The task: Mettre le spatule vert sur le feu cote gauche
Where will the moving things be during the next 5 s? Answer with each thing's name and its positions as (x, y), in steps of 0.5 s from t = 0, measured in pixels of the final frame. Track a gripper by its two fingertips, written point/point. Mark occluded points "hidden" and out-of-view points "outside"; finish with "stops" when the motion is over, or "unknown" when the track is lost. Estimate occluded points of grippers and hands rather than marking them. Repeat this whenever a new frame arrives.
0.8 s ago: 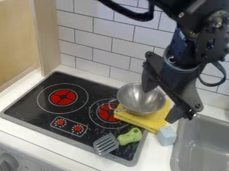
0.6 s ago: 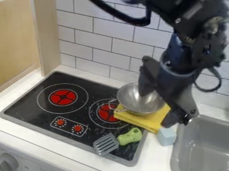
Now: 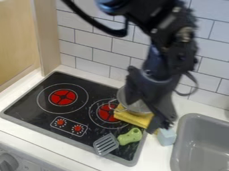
green-handled spatula: (117, 141) (117, 141) (117, 141) (118, 141) (114, 129) (110, 114) (106, 99) (91, 87) (69, 76) (51, 69) (47, 76)
black robot gripper: (129, 104)/(149, 132) (121, 115)/(138, 143) (119, 129)/(132, 151) (122, 134)/(131, 150) (120, 122)/(129, 135) (117, 108)/(125, 120) (114, 93)/(122, 104) (98, 81)/(107, 90) (75, 71)/(85, 78) (55, 64)/(65, 70) (50, 71)/(60, 77)

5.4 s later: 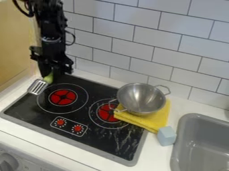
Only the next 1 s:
black robot gripper: (45, 77)/(56, 82) (42, 79)/(58, 84) (39, 80)/(59, 87)

